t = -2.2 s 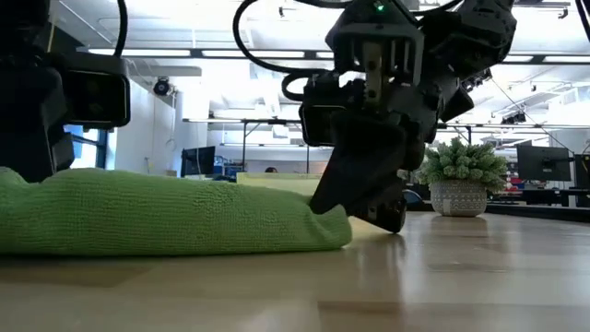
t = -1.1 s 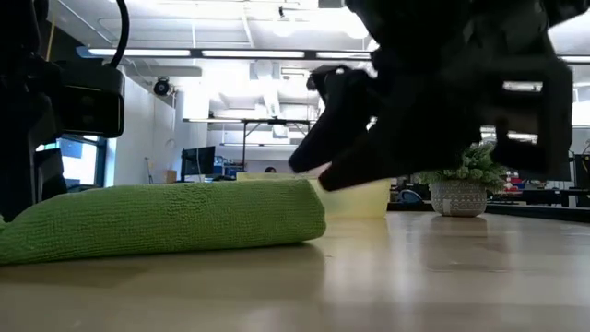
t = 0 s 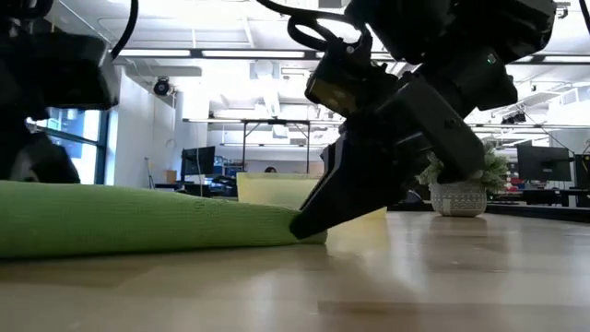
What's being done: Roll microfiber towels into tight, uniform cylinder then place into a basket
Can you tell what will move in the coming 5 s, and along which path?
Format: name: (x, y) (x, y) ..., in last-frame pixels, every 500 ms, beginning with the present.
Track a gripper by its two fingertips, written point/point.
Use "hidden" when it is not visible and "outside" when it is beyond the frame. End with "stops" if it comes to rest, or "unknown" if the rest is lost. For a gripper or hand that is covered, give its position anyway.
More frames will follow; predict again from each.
rolled green microfiber towel: (143, 221) (153, 212) (157, 209) (167, 218) (178, 227) (178, 220) (168, 213) (166, 213) (166, 215) stops
robot's left gripper: outside (33, 83)/outside (40, 83)/outside (53, 187)/outside (51, 240)/outside outside outside outside outside outside outside
robot's right gripper: (315, 268)/(313, 265) (363, 287)/(362, 287) (351, 279)/(351, 280) (349, 278)/(348, 278) (347, 278)/(347, 278) (349, 228)/(349, 229) (341, 245)/(341, 245) (332, 242)/(326, 253) (361, 209)/(324, 193) (339, 208)/(316, 182) (334, 218)/(306, 188)

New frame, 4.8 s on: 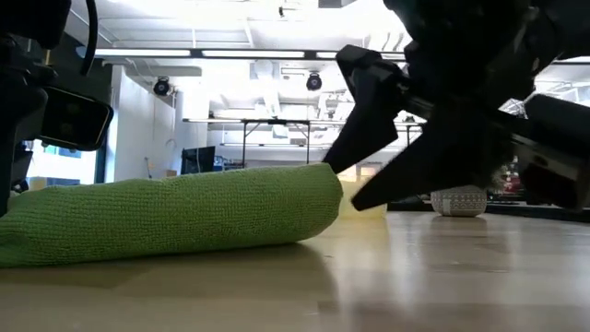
rolled green microfiber towel: (166, 216) (161, 220) (155, 217) (153, 216) (153, 216) (152, 220) (145, 221) (143, 211) (139, 207) stops
robot's left gripper: outside outside outside outside outside outside outside outside outside (48, 68)/(27, 34) (23, 119)/outside
robot's right gripper: (350, 203)/(321, 175) (314, 239)/(293, 210) (323, 259)/(323, 259) (345, 251)/(315, 227) (327, 191)/(285, 156) (298, 249)/(271, 210) (293, 248)/(292, 247) (274, 213)/(274, 213) (299, 257)/(299, 258) stops

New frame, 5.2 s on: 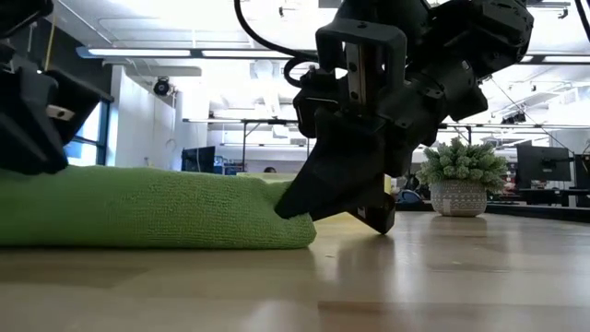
rolled green microfiber towel: (138, 207) (154, 215) (162, 207) (165, 211) (160, 222) (166, 215) (175, 213) (183, 222) (189, 219) stops
robot's left gripper: (54, 149)/(34, 147) (51, 211)/(46, 212) (49, 222)/(45, 223) (62, 216)/(59, 216) (49, 214)/(46, 213) (82, 171)/(59, 159) (159, 133)/(136, 120) (170, 213)/(147, 218) (171, 229)/(151, 236) (175, 224)/(156, 230) (168, 216)/(146, 220)
robot's right gripper: (300, 258)/(300, 259) (299, 255)/(300, 256) (321, 112)/(305, 129) (256, 161)/(243, 149) (268, 247)/(257, 224) (292, 265)/(291, 256) (297, 271)/(298, 268) (296, 271)/(295, 267) (272, 141)/(262, 147) (206, 220)/(210, 207) (223, 274)/(225, 262)

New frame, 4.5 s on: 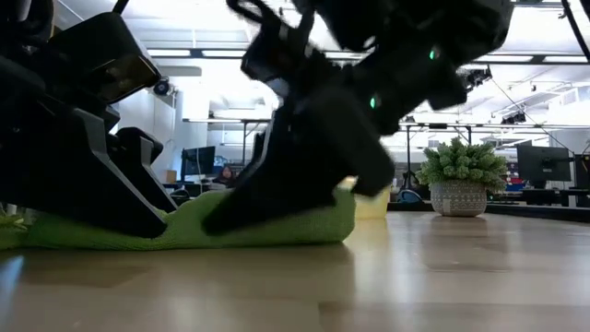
rolled green microfiber towel: (189, 219) (186, 218) (231, 213) (288, 143) (307, 130) (311, 181) (310, 195) (306, 197) (309, 198) (316, 198) (319, 198)
green microfiber towel with white tag: (5, 231) (5, 231) (16, 232) (23, 232) (23, 232) (23, 232) (23, 232) (23, 232) (23, 232) (23, 232) (36, 234)
robot's left gripper: (175, 224)/(156, 230) (168, 216)/(146, 220) (175, 121)/(148, 109) outside outside outside (211, 4)/outside (222, 16)/outside (223, 15)/outside (225, 9)/outside (167, 74)/(155, 28)
robot's right gripper: (206, 220)/(210, 207) (223, 274)/(225, 262) (240, 263)/(240, 263) (299, 141)/(298, 141) (314, 121)/(315, 121) (302, 171)/(302, 170) (307, 195)/(306, 194) (311, 199)/(308, 189) (318, 179)/(316, 170) (334, 176)/(330, 170) (348, 66)/(341, 85)

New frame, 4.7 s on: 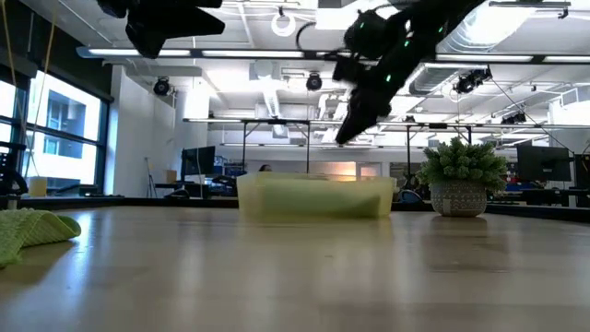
green microfiber towel with white tag: (23, 232) (44, 235) (66, 238) (97, 235) (118, 233) (120, 234) (120, 234) (120, 234) (189, 254) stops
robot's left gripper: (225, 11)/outside (6, 145)/outside outside (172, 234)/(150, 240) (308, 192)/(310, 199) (267, 144)/(264, 140) (124, 174)/(103, 176) (121, 207)/(105, 215) (259, 206)/(254, 206) (271, 132)/(262, 122) (201, 182)/(180, 190)
robot's right gripper: (336, 146)/(335, 143) (383, 5)/(359, 39) outside outside outside outside outside outside outside/(384, 3) outside outside/(371, 0)

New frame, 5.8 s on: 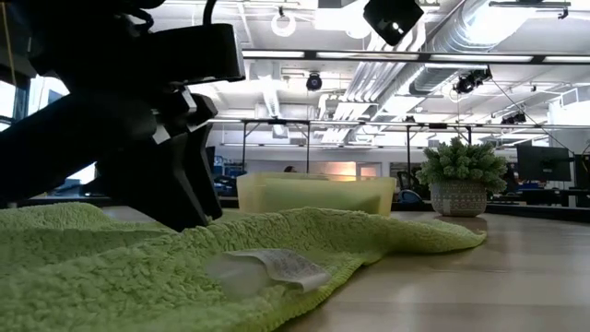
green microfiber towel with white tag: (194, 255) (194, 255) (194, 255) (194, 255) (203, 240) (208, 232) (208, 235) (210, 235) (212, 231) (215, 226) (290, 166)
robot's left gripper: (216, 208)/(206, 226) (215, 204)/(204, 221) (218, 201)/(212, 211) (223, 210)/(221, 213) (219, 155)/(219, 155) (194, 99)/(194, 99) (198, 108)/(198, 108) (218, 109)/(218, 109) (226, 103)/(226, 103) (238, 80)/(238, 80) (235, 31)/(235, 31)
robot's right gripper: outside/(369, 7) outside/(369, 7) outside/(369, 6) outside/(371, 9) (435, 28)/(389, 58) (461, 139)/(415, 152) (446, 221)/(425, 227) (448, 230)/(434, 235) (435, 232)/(435, 232) (422, 221)/(421, 221) (391, 130)/(391, 130)

